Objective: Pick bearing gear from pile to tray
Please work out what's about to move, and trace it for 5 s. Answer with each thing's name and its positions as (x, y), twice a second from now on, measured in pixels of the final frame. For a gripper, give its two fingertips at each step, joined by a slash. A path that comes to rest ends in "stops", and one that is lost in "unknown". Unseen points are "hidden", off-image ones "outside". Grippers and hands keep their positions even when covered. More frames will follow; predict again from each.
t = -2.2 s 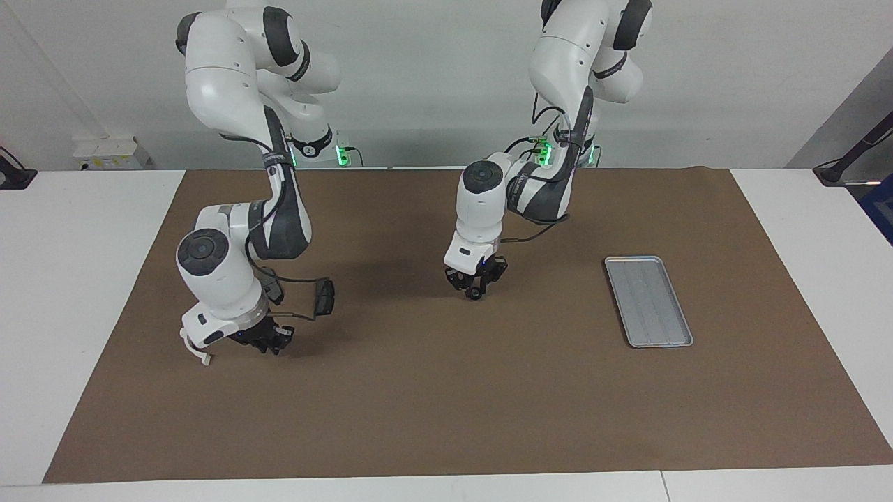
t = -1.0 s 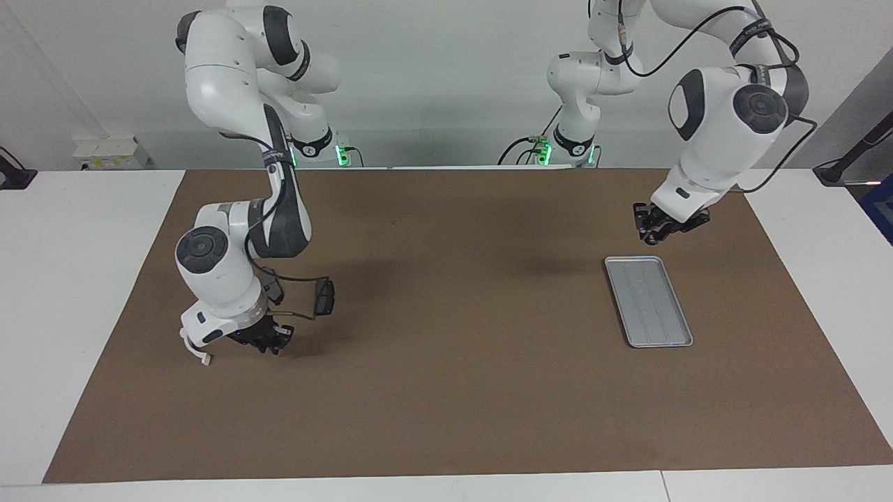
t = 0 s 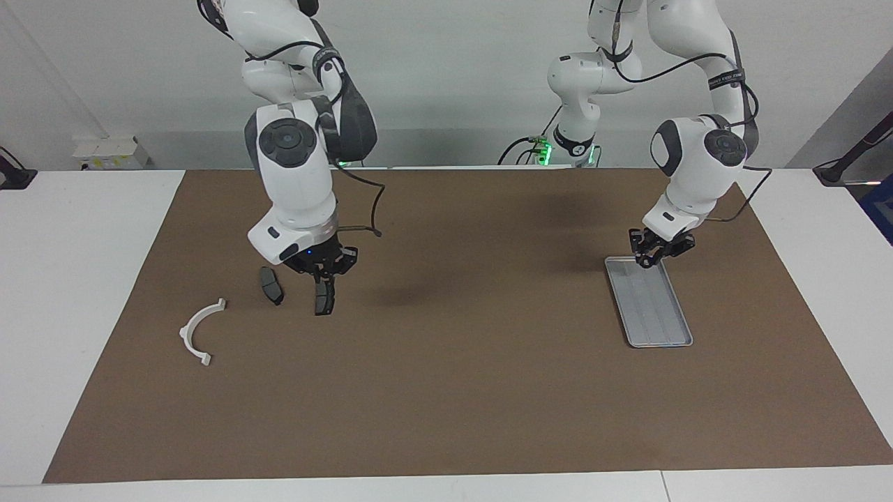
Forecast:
larger black bearing gear: (646, 262) (644, 267) (642, 272) (639, 273) stops
smaller black bearing gear: (324, 279) (383, 257) (434, 246) (450, 254) (462, 267) (467, 275) stops
robot's left gripper: (640, 261)/(654, 262) (641, 267)/(655, 268) (638, 272)/(651, 273) (636, 272)/(649, 274) (631, 275)/(645, 276) (628, 276)/(643, 277) (622, 274)/(652, 277) (624, 274)/(660, 275) (611, 278)/(647, 275) (603, 281)/(637, 274) (557, 281)/(591, 273)
robot's right gripper: (319, 280)/(330, 280) (383, 255)/(393, 257) (432, 247)/(441, 249) (445, 256)/(454, 257) (458, 270)/(467, 272) (464, 281)/(473, 283) (464, 284)/(473, 286) (464, 285)/(473, 286) (455, 282)/(480, 288) (446, 272)/(482, 283) (428, 260)/(466, 273)

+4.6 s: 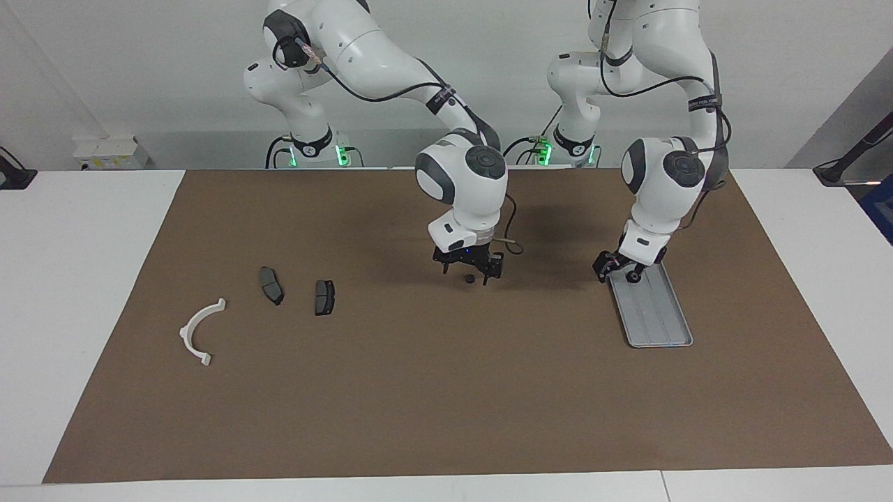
smaller black bearing gear: (469, 279) (469, 279) (469, 279) (469, 279) (469, 279) (469, 279) (469, 279) (469, 279) (502, 288) (615, 262) (659, 273)
robot's left gripper: (602, 281)/(635, 274) (545, 279)/(579, 271) (505, 269)/(538, 261) (468, 270)/(501, 262) (459, 284)/(492, 274) (458, 282)/(488, 274) (463, 283)/(484, 277) (471, 284)/(479, 281) (517, 289)/(525, 286) (618, 264)/(628, 261) (658, 275)/(667, 273)
robot's right gripper: (444, 271)/(481, 282) (422, 259)/(461, 272) (361, 259)/(405, 267) (291, 263)/(340, 264) (249, 268)/(301, 268) (244, 269)/(295, 269) (244, 269)/(295, 268) (222, 268)/(274, 266) (212, 242)/(265, 240) (204, 201)/(257, 199) (206, 182)/(258, 181)

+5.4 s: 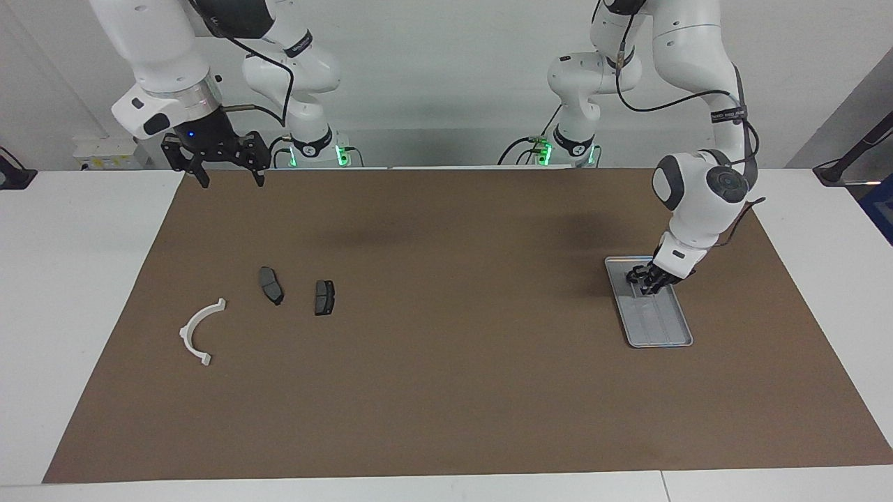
smaller black bearing gear: (646, 291) (643, 300) (642, 303) (642, 304) (642, 306) stops
robot's left gripper: (646, 293)/(654, 292) (643, 302)/(652, 301) (642, 304)/(651, 303) (642, 307)/(651, 306) (643, 309)/(652, 308) (644, 312)/(653, 311) (644, 313)/(652, 312) (636, 313)/(658, 311) (636, 302)/(672, 298) (665, 230)/(705, 225) (671, 177)/(713, 174)

